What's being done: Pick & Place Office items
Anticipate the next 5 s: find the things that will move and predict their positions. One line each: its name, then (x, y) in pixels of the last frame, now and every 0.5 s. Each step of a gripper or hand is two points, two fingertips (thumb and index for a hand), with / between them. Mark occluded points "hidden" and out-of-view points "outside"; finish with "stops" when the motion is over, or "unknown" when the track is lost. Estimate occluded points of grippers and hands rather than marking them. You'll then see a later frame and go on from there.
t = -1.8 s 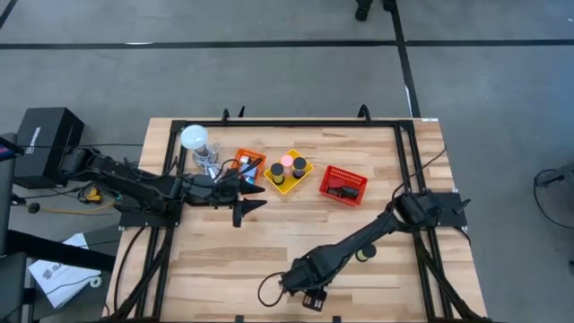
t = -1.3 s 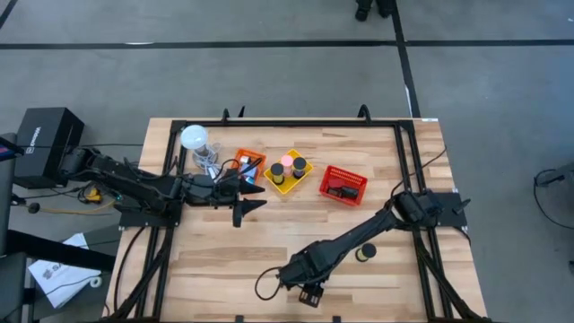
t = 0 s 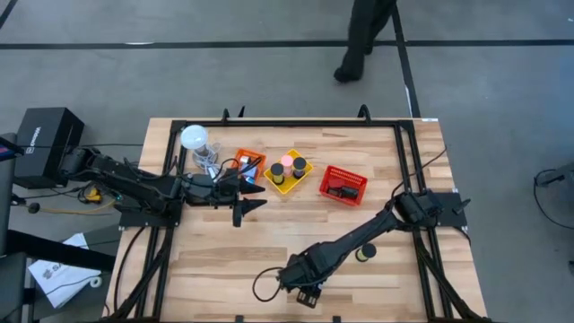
human hand on the right: outside outside (265, 55)/(266, 63) (126, 81)/(123, 89) outside outside outside outside outside outside outside
robot's left gripper: (265, 190)/(267, 201) (265, 190)/(267, 201) (265, 190)/(267, 201) (265, 189)/(267, 200) (266, 189)/(267, 199) (266, 184)/(268, 196) (267, 187)/(269, 195) (282, 200)/(286, 205) (294, 195)/(297, 200) (294, 191)/(298, 194) (295, 189)/(297, 192)
robot's right gripper: (312, 288)/(318, 274) (313, 288)/(319, 274) (311, 289)/(320, 274) (311, 289)/(320, 271) (312, 288)/(320, 271) (317, 282)/(320, 269) (326, 250)/(327, 237) (318, 218)/(319, 204) (312, 205)/(314, 192) (303, 201)/(305, 188) (298, 197)/(299, 184)

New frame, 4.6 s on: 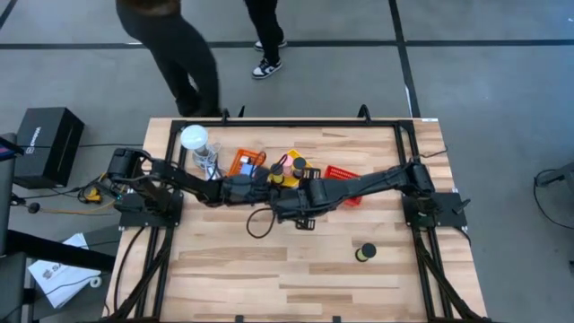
small blue box: hidden hidden hidden (283, 173) (263, 162) (258, 165) (253, 169) stops
robot's left gripper: (294, 189)/(298, 192) (295, 189)/(297, 191) (293, 187)/(295, 189) (284, 168)/(287, 170) (252, 162)/(257, 164) (242, 168)/(248, 171) (233, 169)/(243, 174) (238, 167)/(247, 171) (242, 158)/(250, 162) (247, 156)/(254, 160) (248, 157)/(255, 160)
robot's right gripper: (302, 200)/(304, 187) (298, 196)/(299, 184) (299, 198)/(300, 183) (314, 199)/(316, 184) (320, 214)/(321, 198) (323, 215)/(326, 199) (346, 210)/(350, 192) (363, 249)/(362, 230) (373, 246)/(372, 227) (372, 280)/(362, 260) (364, 276)/(353, 258)

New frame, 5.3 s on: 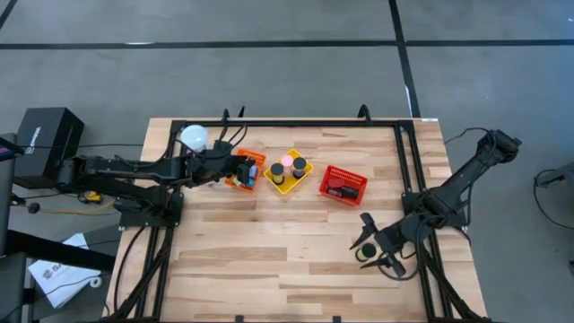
jar with black lid: (366, 252) (366, 252) (366, 252) (366, 252) (364, 251) (361, 247) (351, 234) (336, 218) (316, 211) (300, 204) (299, 203)
robot's right gripper: (361, 269)/(351, 251) (363, 266)/(354, 249) (360, 268)/(352, 252) (362, 262)/(355, 247) (364, 262)/(358, 249) (357, 255)/(351, 242) (346, 244)/(342, 232) (334, 227)/(330, 215) (314, 219)/(311, 207) (295, 213)/(290, 202) (291, 210)/(286, 198)

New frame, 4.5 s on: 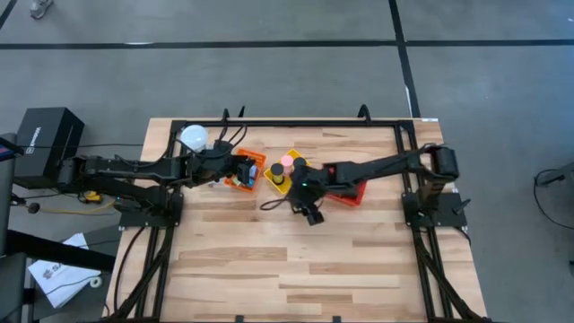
robot's left gripper: (248, 157)/(255, 161) (248, 157)/(255, 161) (248, 157)/(255, 161) (258, 177)/(262, 184) (283, 196)/(286, 208) (301, 189)/(306, 205) (301, 191)/(306, 206) (301, 189)/(306, 205) (301, 187)/(306, 202) (299, 189)/(304, 203) (297, 190)/(302, 204)
robot's right gripper: (295, 213)/(290, 202) (291, 210)/(286, 198) (287, 207)/(282, 195) (320, 208)/(316, 195) (344, 233)/(338, 220) (354, 225)/(349, 212) (353, 215)/(350, 202) stops

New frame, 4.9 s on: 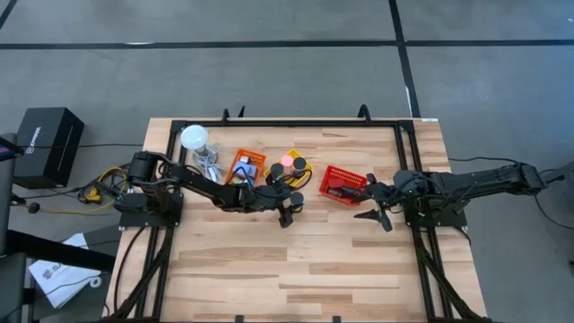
jar with black lid: (297, 202) (296, 192) (294, 181) stops
robot's left gripper: (297, 189)/(303, 204) (297, 191)/(302, 202) (294, 172)/(300, 184) (287, 165)/(294, 175) (287, 166)/(295, 178) (270, 160)/(276, 172) (239, 162)/(239, 163) (219, 172)/(219, 173) (217, 183)/(217, 183) (222, 187)/(222, 187) (227, 193)/(227, 194)
robot's right gripper: (353, 216)/(350, 203) (353, 216)/(350, 203) (353, 216)/(350, 203) (353, 216)/(350, 203) (353, 216)/(350, 203) (355, 212)/(351, 199) (362, 200)/(359, 186) (365, 197)/(362, 183) (360, 200)/(358, 187) stops

